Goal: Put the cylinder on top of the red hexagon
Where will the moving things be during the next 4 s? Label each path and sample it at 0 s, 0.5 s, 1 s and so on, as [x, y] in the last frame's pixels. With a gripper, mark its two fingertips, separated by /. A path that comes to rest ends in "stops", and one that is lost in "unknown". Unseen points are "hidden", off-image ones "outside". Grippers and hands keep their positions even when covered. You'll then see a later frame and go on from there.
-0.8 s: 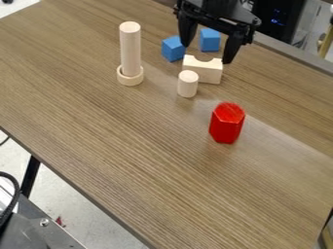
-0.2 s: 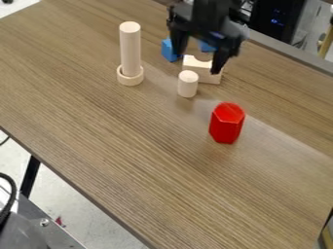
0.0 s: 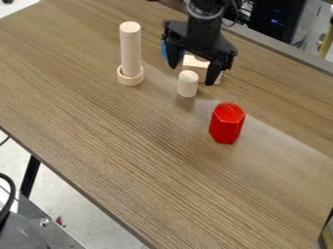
short wooden cylinder: [188, 84] [188, 84] [193, 85] [207, 86] [221, 87] [232, 90] [231, 95] [231, 101] [231, 104]
black robot gripper: [173, 68]/[209, 85] [170, 83]/[205, 98] [182, 87]/[209, 96] [196, 87]/[222, 97] [210, 87]/[235, 99] [221, 88]/[246, 101] [221, 93]/[245, 107] [221, 98]/[245, 114] [221, 101]/[245, 117]

